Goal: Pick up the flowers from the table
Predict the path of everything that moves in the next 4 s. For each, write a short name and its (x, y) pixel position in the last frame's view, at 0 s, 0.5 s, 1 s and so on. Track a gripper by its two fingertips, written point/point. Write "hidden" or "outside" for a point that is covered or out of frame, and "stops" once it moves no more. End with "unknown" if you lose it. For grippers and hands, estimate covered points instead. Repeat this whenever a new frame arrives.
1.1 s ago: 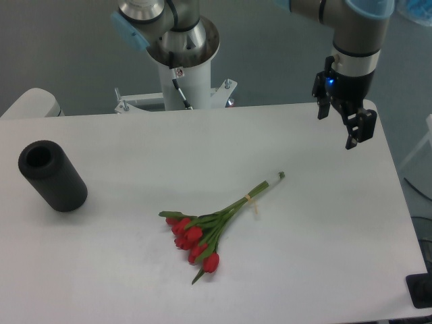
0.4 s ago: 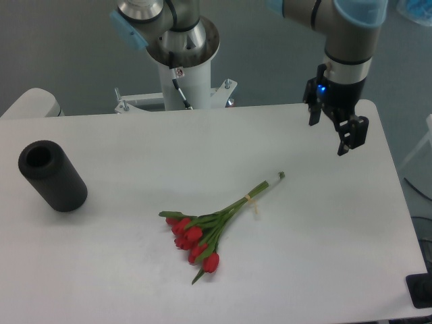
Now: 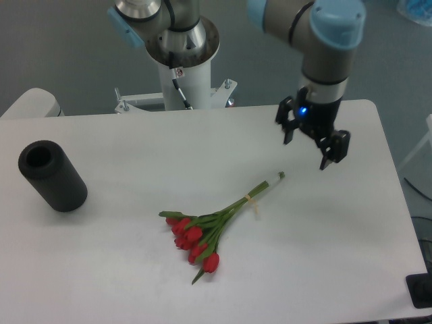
bouquet of red tulips: (212, 224) (212, 224) (212, 224) (212, 224) (212, 224) (215, 226) (219, 231) (215, 227) (207, 222)
gripper: (322, 166)/(289, 143) (293, 191)/(260, 170) (269, 196)/(238, 178) (253, 211)/(224, 191) (250, 216)/(224, 196) (242, 213)/(234, 207) (243, 213)/(239, 210) (249, 209)/(245, 206) (229, 197)/(225, 194)

